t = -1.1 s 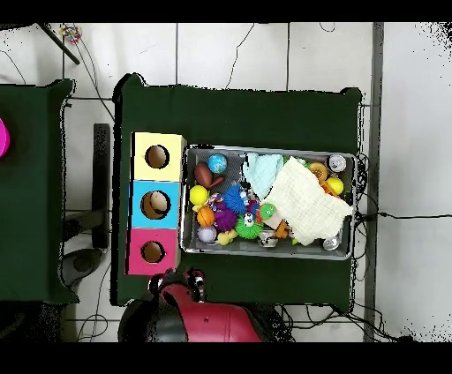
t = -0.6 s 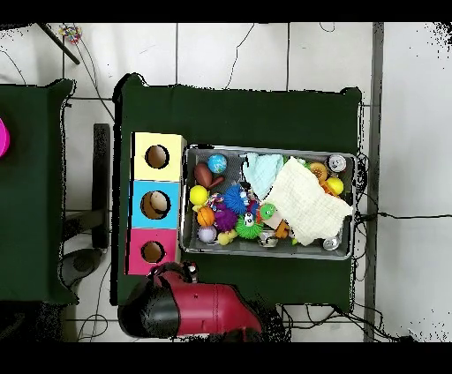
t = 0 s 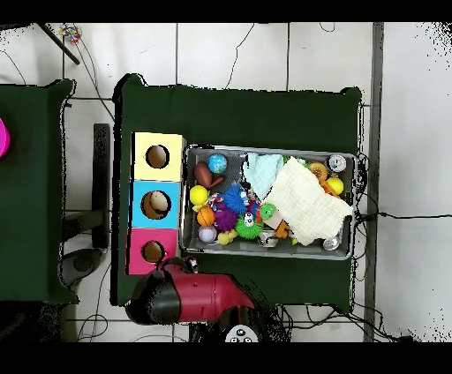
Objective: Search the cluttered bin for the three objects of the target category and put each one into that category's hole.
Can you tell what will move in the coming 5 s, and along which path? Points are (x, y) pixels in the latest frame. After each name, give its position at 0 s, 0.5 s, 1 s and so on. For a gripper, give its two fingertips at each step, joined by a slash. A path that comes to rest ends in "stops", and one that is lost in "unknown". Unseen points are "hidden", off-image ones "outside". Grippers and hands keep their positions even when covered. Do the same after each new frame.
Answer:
gripper: (179, 260)/(193, 257) (179, 260)/(193, 257) (179, 260)/(193, 257) (186, 263)/(201, 262) (189, 256)/(204, 255) (191, 239)/(206, 237) (193, 225)/(208, 224) (204, 218)/(220, 217) (231, 218)/(246, 218) (234, 224)/(249, 224) (223, 228)/(237, 227)

